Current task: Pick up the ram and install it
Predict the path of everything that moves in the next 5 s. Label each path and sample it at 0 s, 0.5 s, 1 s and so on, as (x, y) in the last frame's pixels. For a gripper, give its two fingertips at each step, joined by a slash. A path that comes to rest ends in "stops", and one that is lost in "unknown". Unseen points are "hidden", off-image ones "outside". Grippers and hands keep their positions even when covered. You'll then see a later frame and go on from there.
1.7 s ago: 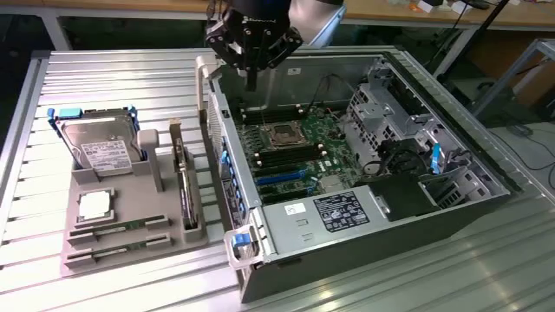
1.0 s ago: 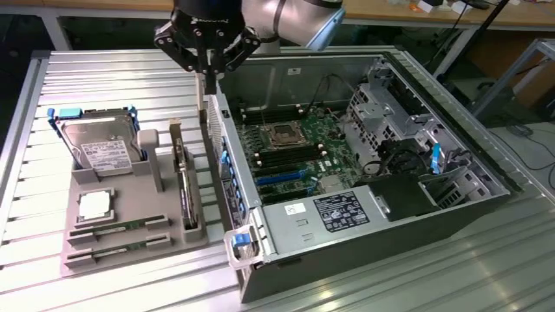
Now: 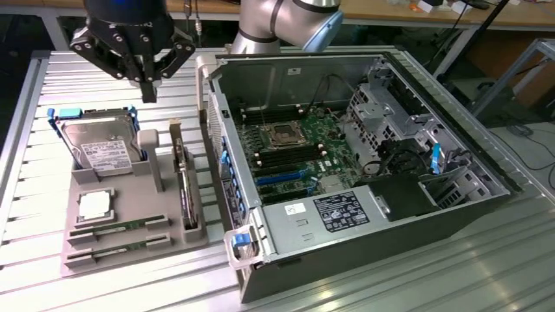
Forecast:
gripper: (147, 97)/(146, 97) (124, 100)/(123, 100) (123, 100)/(123, 100) (124, 100)/(123, 100) (128, 108)/(117, 109) (128, 112)/(117, 114) (128, 122)/(117, 125) (128, 139)/(117, 142) (127, 143)/(116, 147) (126, 145)/(115, 149) (124, 150)/(115, 156)

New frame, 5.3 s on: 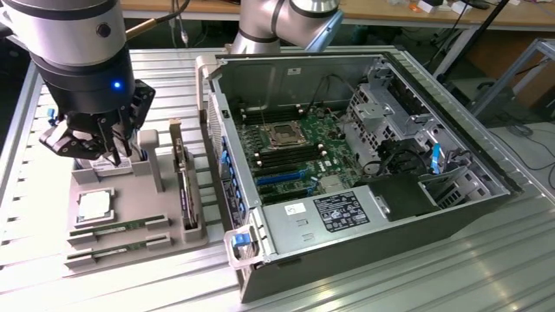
gripper: (123, 153)/(115, 159) (122, 156)/(115, 163) (121, 159)/(114, 166) (120, 163)/(115, 171) (120, 167)/(116, 175) (121, 175)/(118, 183) (122, 185)/(119, 194) (122, 190)/(121, 199) (123, 199)/(121, 207) (123, 213)/(122, 222) (124, 227)/(123, 236)

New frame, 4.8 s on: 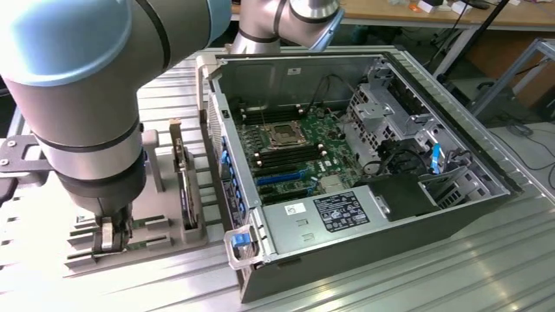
gripper: (124, 226)/(123, 235) (124, 231)/(124, 240) (126, 234)/(126, 243) (128, 237)/(128, 246) (131, 237)/(131, 246) (135, 237)/(135, 246) (123, 239)/(124, 248) (125, 242)/(126, 251) (127, 243)/(127, 252) stops

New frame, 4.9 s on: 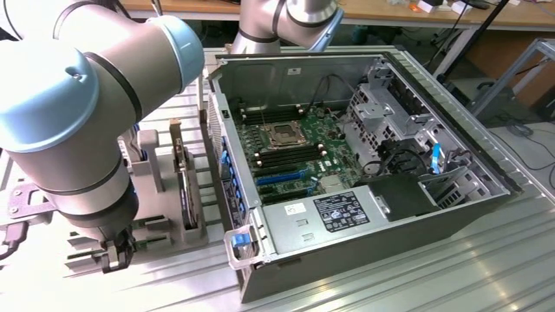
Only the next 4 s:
green RAM stick: (119, 250) (115, 242) (111, 235) (101, 222) (90, 208) (79, 195) (75, 183) (98, 178) (116, 173)
gripper: (127, 247)/(128, 249) (125, 243)/(125, 245) (120, 235)/(120, 238) (113, 224)/(113, 226) (107, 214)/(107, 216) (95, 195)/(95, 198) (84, 178)/(84, 181) (115, 173)/(115, 176) (149, 169)/(150, 171)

